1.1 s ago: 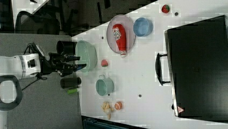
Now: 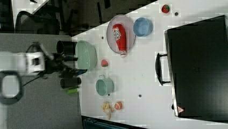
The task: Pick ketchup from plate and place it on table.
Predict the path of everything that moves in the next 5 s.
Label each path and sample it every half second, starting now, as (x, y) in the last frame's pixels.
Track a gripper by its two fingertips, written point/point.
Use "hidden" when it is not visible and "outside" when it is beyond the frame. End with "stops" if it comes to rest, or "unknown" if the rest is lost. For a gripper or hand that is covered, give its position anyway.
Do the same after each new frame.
red ketchup bottle: (120, 39) (120, 39) (120, 39) (120, 39) (120, 38) (117, 37) (104, 41) (90, 45) (93, 56) (111, 66) (131, 74)
black robot gripper: (78, 59)/(88, 71) (100, 56)/(107, 59) (113, 51)/(119, 50) (119, 44)/(125, 43) (122, 41)/(127, 40) (120, 41)/(124, 40) (107, 45)/(110, 44) (93, 49)/(97, 48) (96, 61)/(100, 61) (113, 71)/(117, 71) (133, 78)/(136, 79)

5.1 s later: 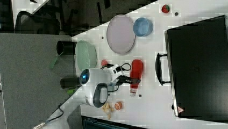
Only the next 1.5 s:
red ketchup bottle: (136, 76) (137, 77) (138, 79) (139, 80)
black robot gripper: (137, 80)/(141, 81) (113, 77)/(117, 83) (89, 74)/(93, 85) (65, 72)/(69, 88)

